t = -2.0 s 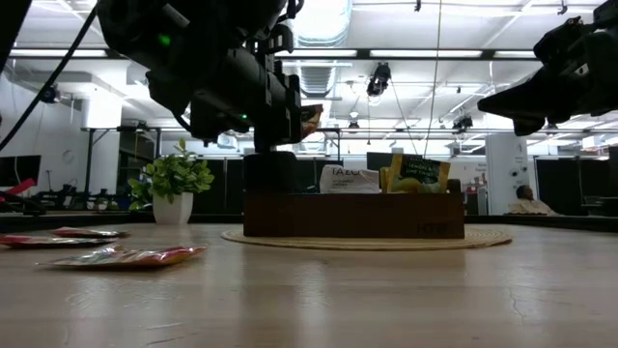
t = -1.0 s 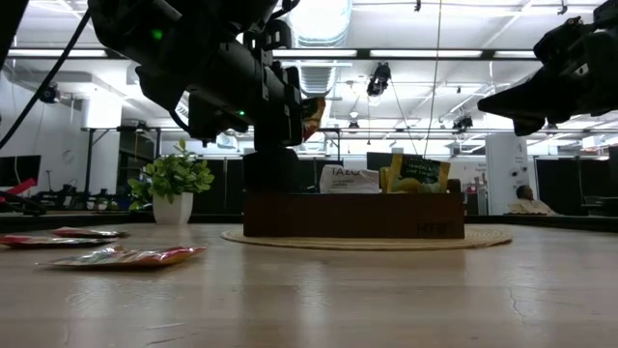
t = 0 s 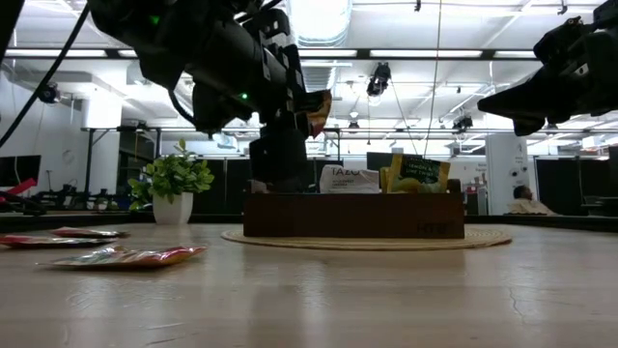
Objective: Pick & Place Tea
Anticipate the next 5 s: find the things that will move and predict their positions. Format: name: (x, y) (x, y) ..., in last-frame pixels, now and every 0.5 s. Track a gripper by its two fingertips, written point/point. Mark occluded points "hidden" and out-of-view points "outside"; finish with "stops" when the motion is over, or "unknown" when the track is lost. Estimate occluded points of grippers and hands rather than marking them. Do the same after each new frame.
orange tea packet with dark label: (314, 114) (314, 123) (313, 131) (313, 139) (311, 150) (302, 173) (293, 196) stops
robot's left gripper: (303, 124)/(296, 94) (305, 132)/(299, 107) (301, 129)/(297, 104) (303, 136)/(301, 111) (296, 140)/(296, 114) (292, 120)/(291, 94) (297, 99)/(312, 72) (264, 98)/(266, 81) (267, 132)/(265, 123) (288, 155)/(287, 151) (282, 169)/(276, 165)

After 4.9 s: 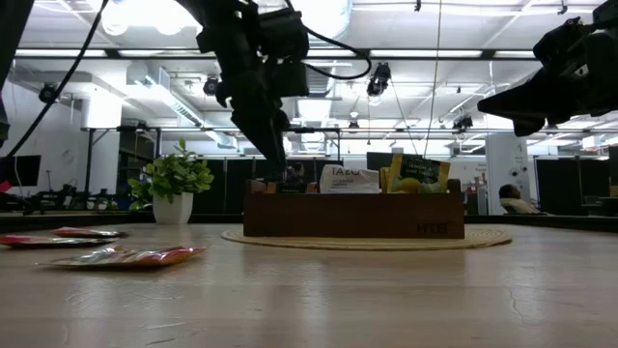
orange tea packet with dark label: (292, 200) (292, 200) (293, 196) (296, 185) (299, 174) (291, 174) (283, 185) (284, 191) (287, 196) (290, 200) (291, 201)
robot's left gripper: (282, 163)/(277, 159) (287, 189)/(281, 187) (286, 186)/(284, 186) (290, 167)/(290, 167) (291, 150)/(291, 150) (281, 150)/(281, 150) (269, 166)/(269, 166) (287, 172)/(287, 172) (287, 173)/(286, 173) (269, 144)/(269, 143) (214, 124)/(226, 115)

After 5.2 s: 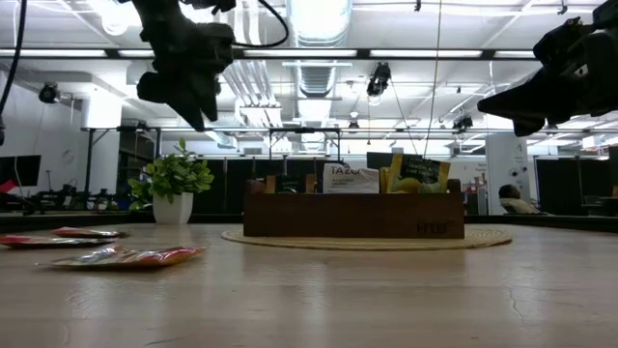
orange and red tea packet: (124, 257) (124, 257) (124, 257) (124, 257) (124, 257) (129, 259) (143, 256) (117, 253) (92, 249) stops
robot's left gripper: (202, 130)/(213, 120) (172, 113)/(174, 89) (111, 143)/(129, 114) (97, 190)/(124, 163) (118, 227)/(147, 200) (106, 257)/(139, 228) (139, 257)/(140, 256) (143, 207)/(143, 207) (154, 133)/(154, 133) (154, 129)/(154, 129) (139, 152)/(146, 136)

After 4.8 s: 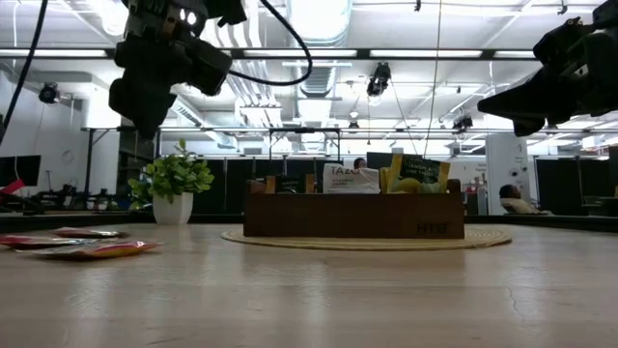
orange and red tea packet: (92, 249) (92, 249) (92, 249) (92, 249) (92, 249) (100, 247) (108, 244) (108, 215) (97, 240) stops
red-edged tea packet: (46, 241) (46, 241) (46, 241) (46, 241) (46, 239) (52, 238) (58, 238) stops
robot's left gripper: (151, 138)/(153, 129) (126, 183)/(136, 160) (116, 218)/(121, 193) (113, 235)/(114, 209) (113, 251)/(113, 230) (119, 246)/(119, 242) (112, 227)/(112, 227) (143, 153)/(143, 153) (170, 130)/(170, 130) (144, 161)/(144, 155) (126, 211)/(141, 195)

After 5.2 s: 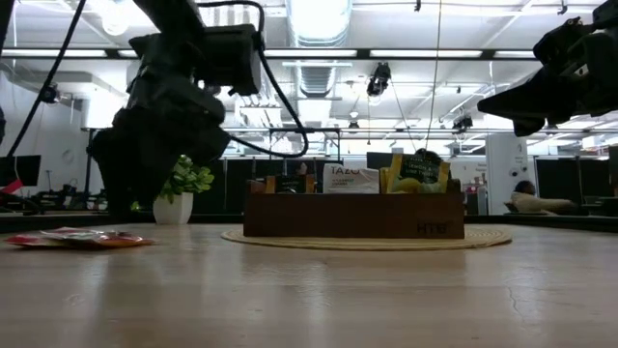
orange and red tea packet: (97, 240) (91, 239) (96, 231) (140, 200) (184, 175) (226, 181) (268, 186) (287, 201) stops
red-edged tea packet: (59, 241) (55, 241) (64, 234) (123, 201) (179, 175) (222, 182) (265, 188) hidden hidden hidden hidden
robot's left gripper: (127, 223)/(151, 207) (106, 260)/(130, 256) (112, 256)/(120, 255) (126, 215)/(126, 215) (200, 170)/(200, 170) (266, 143)/(266, 143) (288, 165)/(288, 165) (299, 203)/(298, 204) (302, 197)/(300, 202) (292, 182)/(288, 189) (269, 152)/(265, 155)

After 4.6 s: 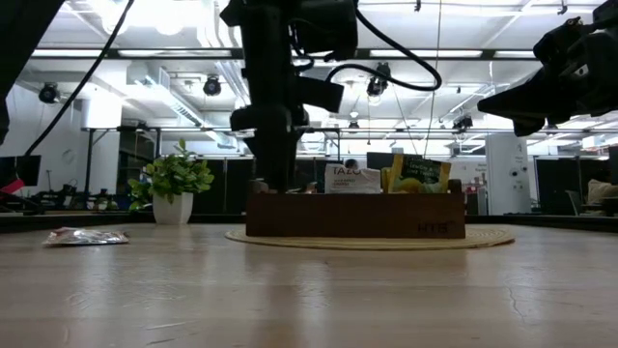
robot's left gripper: (291, 178)/(286, 186) (260, 144)/(258, 146) (221, 137)/(228, 138) (185, 132)/(189, 119) (124, 119)/(121, 101) outside/(19, 140) outside outside outside outside outside

